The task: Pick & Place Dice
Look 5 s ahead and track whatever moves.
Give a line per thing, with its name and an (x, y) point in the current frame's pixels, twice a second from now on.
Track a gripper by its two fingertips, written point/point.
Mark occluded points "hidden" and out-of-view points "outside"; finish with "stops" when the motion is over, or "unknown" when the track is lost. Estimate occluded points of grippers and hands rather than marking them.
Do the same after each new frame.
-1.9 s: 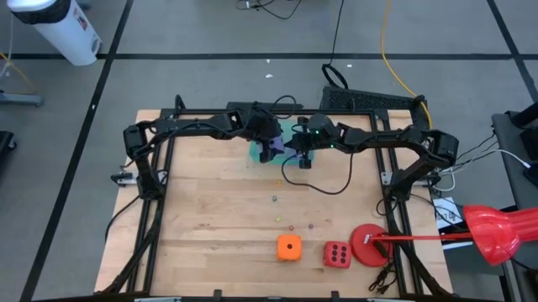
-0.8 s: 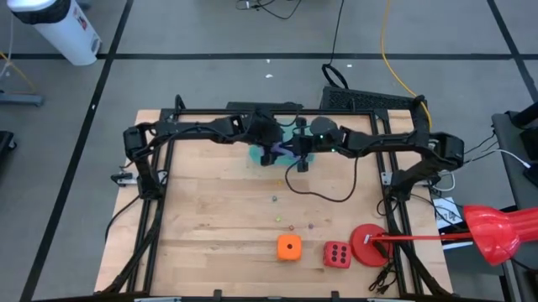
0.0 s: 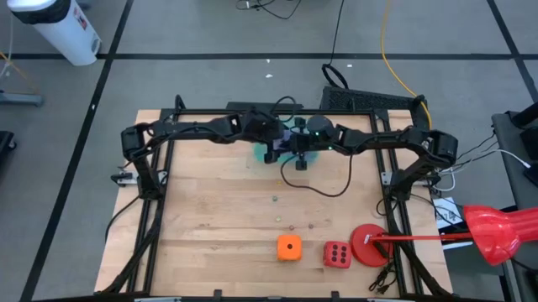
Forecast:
teal plastic container: (286, 141) (297, 134) stops
large purple die: (282, 141) (290, 134) stops
large purple die: (303, 143) (316, 135) stops
robot's left gripper: (289, 128)/(290, 149) (285, 123)/(288, 145) (244, 111)/(252, 136) (205, 133)/(211, 148) (205, 154)/(205, 155) (213, 167)/(213, 168) (213, 172)/(213, 173) (215, 172)/(215, 173) (214, 166)/(214, 167) (229, 172)/(229, 173) (252, 182)/(252, 182)
robot's right gripper: (282, 146)/(282, 146) (281, 146)/(281, 146) (300, 137)/(300, 137) (343, 155)/(343, 155) (354, 157)/(354, 157) (338, 167)/(338, 167) (337, 168)/(337, 168) stops

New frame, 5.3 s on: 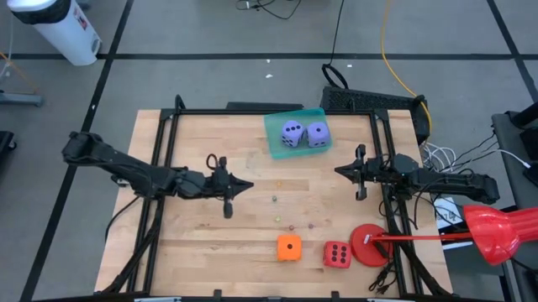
large orange die: (289, 247) (289, 247) (289, 247) (289, 247) (289, 247) (290, 246) (290, 246) (288, 235) (288, 233) stops
robot's left gripper: (254, 184)/(254, 184) (266, 203)/(266, 208) (287, 216)/(288, 239) (292, 232)/(293, 257) (289, 229)/(289, 254) (292, 236)/(292, 261) (285, 231)/(287, 255) (279, 217)/(282, 240) (286, 217)/(285, 241) stops

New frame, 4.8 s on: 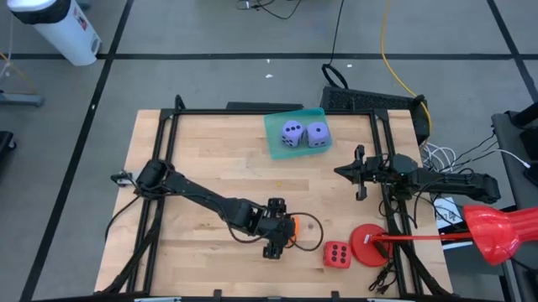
large orange die: (287, 231) (286, 228) (287, 226) (288, 223) (289, 221) (291, 219) (289, 194) (288, 162) (286, 142) (285, 139) (285, 136)
robot's left gripper: (290, 217)/(288, 242) (289, 214)/(286, 239) (290, 215)/(286, 239) (288, 206)/(287, 229) (286, 201)/(287, 223) (292, 205)/(289, 229) (292, 198)/(290, 222) (285, 153)/(290, 178) (277, 122)/(286, 143) (279, 126)/(284, 146) (282, 120)/(288, 140)

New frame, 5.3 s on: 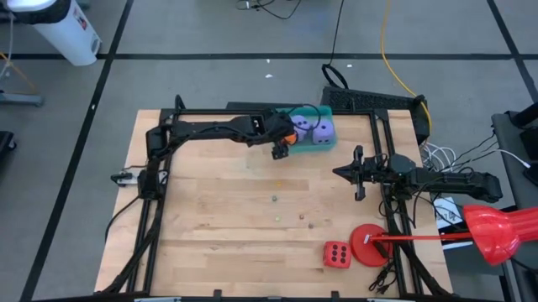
robot's left gripper: (281, 121)/(286, 142) (282, 127)/(288, 146) (282, 125)/(289, 145) (271, 113)/(279, 136) (214, 141)/(215, 145) (217, 191)/(217, 191) (226, 176)/(226, 176) (226, 175)/(226, 175) (224, 173)/(224, 174) (224, 175)/(224, 176) (228, 180)/(228, 181)

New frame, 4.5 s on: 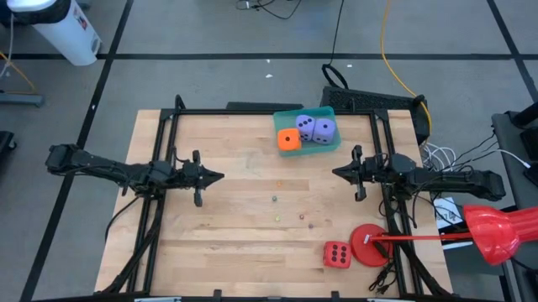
large red die: (337, 254) (337, 254) (337, 254) (337, 254) (337, 254) (337, 254) (337, 254) (336, 252) (328, 238) (320, 225) (315, 216)
tiny purple die: (311, 226) (311, 226) (311, 226) (311, 226) (311, 226) (311, 226) (311, 226) (310, 225) (307, 223) (304, 221) (299, 219)
robot's right gripper: (332, 171)/(332, 171) (328, 169)/(328, 169) (327, 165)/(327, 165) (324, 173)/(324, 173) (332, 201)/(332, 201) (338, 227)/(338, 227) (338, 243)/(338, 243) (337, 264)/(337, 264) (344, 274)/(344, 274) (325, 240)/(325, 240) (311, 225)/(311, 225)

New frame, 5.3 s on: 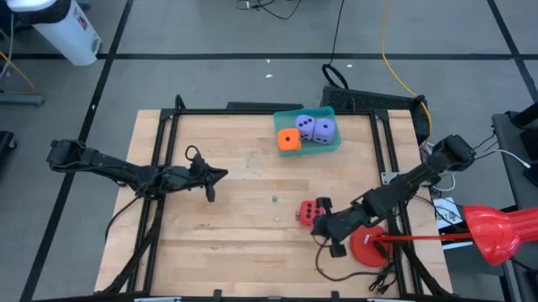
large red die: (313, 213) (313, 213) (313, 213) (312, 213) (312, 211) (311, 210) (309, 199) (307, 157) (312, 140) (316, 124) (321, 112)
robot's right gripper: (311, 233)/(311, 233) (310, 219)/(309, 206) (321, 221)/(320, 197) (315, 222)/(315, 199) (314, 225)/(314, 203) (313, 221)/(312, 201) (312, 209)/(312, 188) (307, 166)/(312, 146) (313, 137)/(322, 121) (310, 134)/(320, 118) (320, 119)/(334, 107)

